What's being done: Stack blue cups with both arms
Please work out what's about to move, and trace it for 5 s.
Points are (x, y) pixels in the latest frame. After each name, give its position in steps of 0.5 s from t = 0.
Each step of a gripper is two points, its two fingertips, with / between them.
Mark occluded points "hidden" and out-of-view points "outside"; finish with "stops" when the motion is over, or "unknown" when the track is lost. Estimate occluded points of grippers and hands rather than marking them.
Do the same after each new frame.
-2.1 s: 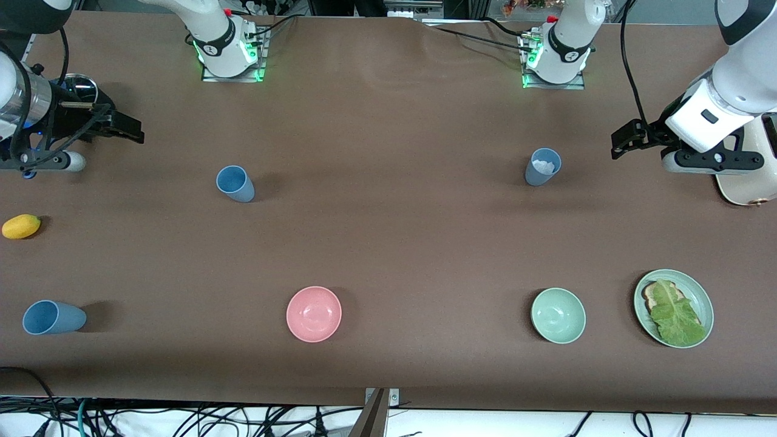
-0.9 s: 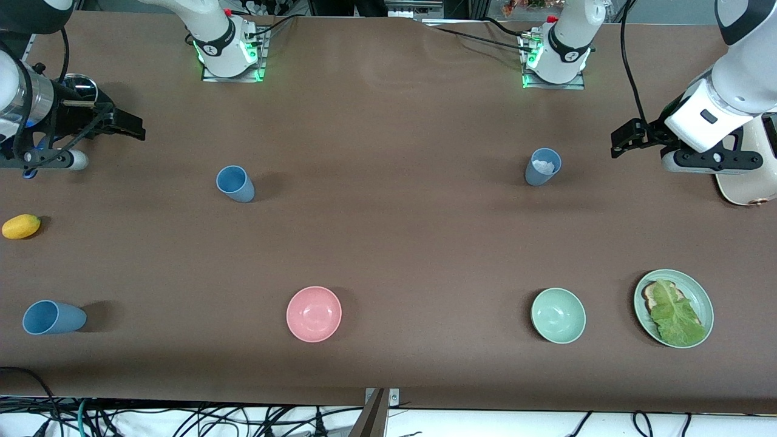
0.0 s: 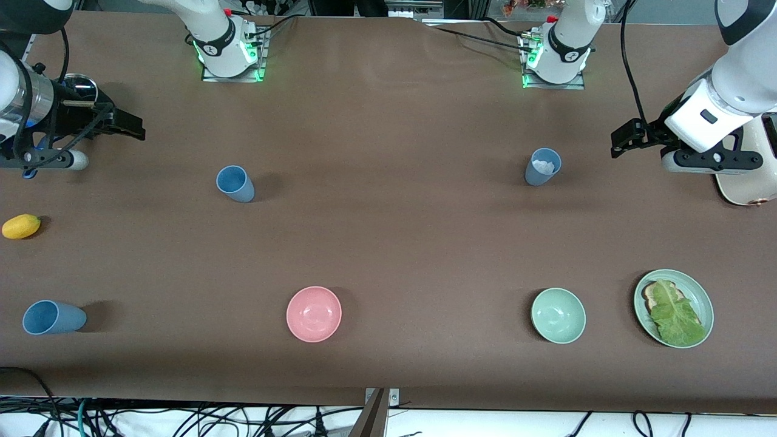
blue cup with white inside: (543, 166) (543, 166) (543, 166) (543, 166) (543, 166) (543, 166) (543, 166) (543, 166) (543, 166) (542, 165) (513, 168)
robot's left gripper: (614, 153)/(660, 155) (614, 153)/(660, 155) (614, 153)/(660, 155) (615, 152)/(660, 155) (613, 154)/(658, 156) (597, 157)/(638, 158) (573, 155)/(610, 158) (553, 163)/(585, 165) (551, 168)/(565, 169) (556, 167)/(557, 167) (530, 171)/(531, 171)

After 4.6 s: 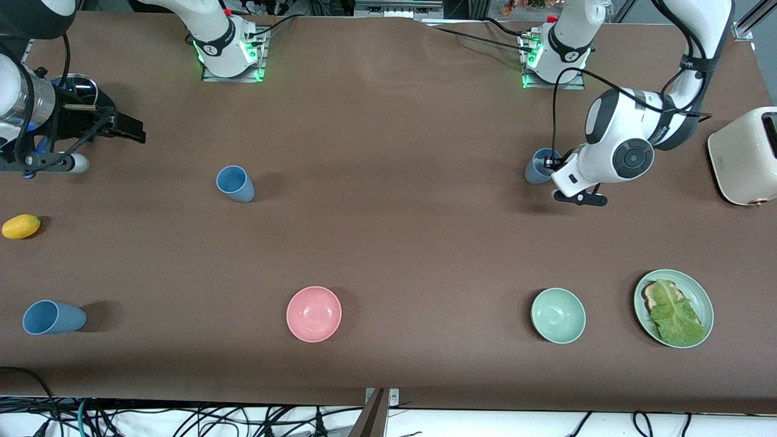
blue cup with white inside: (541, 165) (505, 168) (468, 172) (431, 175) stops
robot's left gripper: (556, 166)/(557, 166) (509, 170)/(509, 170) (449, 173)/(450, 173) (443, 173)/(444, 173) (435, 171)/(456, 173) (487, 158)/(530, 156) (576, 180)/(622, 182) (614, 187)/(663, 194) (613, 174)/(659, 176) stops
robot's right gripper: (96, 138)/(143, 139) (96, 138)/(143, 139) (97, 138)/(143, 139) (97, 138)/(143, 139) (97, 138)/(143, 139) (107, 146)/(152, 147) (156, 162)/(198, 161) (196, 173)/(234, 171) (227, 172)/(261, 171) stops

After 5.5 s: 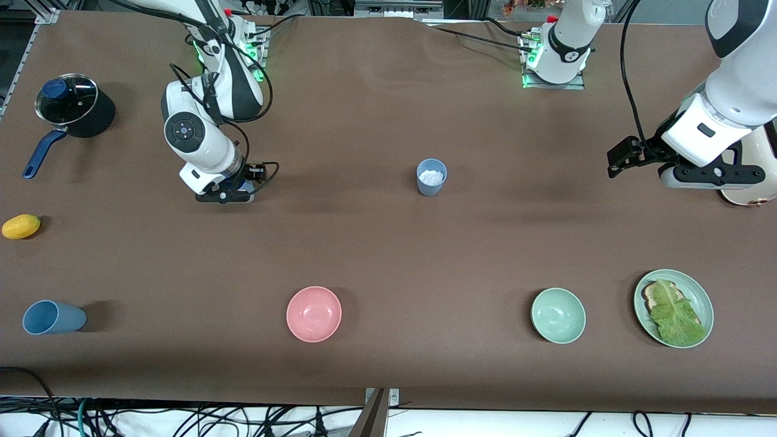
blue cup: (238, 185) (238, 185) (253, 187) (294, 185) (373, 173) (417, 163) (426, 164) (432, 165) stops
robot's right gripper: (236, 180)/(259, 181) (247, 183)/(248, 183) (249, 185)/(251, 185) (312, 179)/(314, 179) (379, 169)/(381, 169) (428, 156)/(430, 157) (440, 159)/(441, 159) (443, 162)/(444, 162) (443, 161)/(445, 161) (442, 163)/(443, 163) (437, 162)/(447, 165)

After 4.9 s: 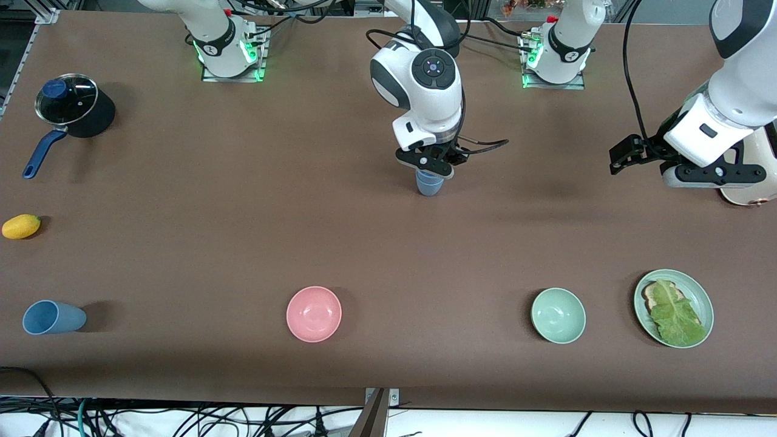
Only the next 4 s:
robot's left gripper: (613, 169)/(659, 170) (615, 168)/(661, 169) (618, 168)/(664, 169) (622, 168)/(668, 169) (630, 170)/(676, 170) stops
robot's right gripper: (439, 162)/(446, 165) (428, 159)/(453, 168) (381, 164)/(418, 174) (293, 182)/(335, 188) (238, 171)/(280, 178) (162, 159)/(204, 166) (95, 124)/(140, 128) (90, 122)/(138, 124) (85, 122)/(133, 125)

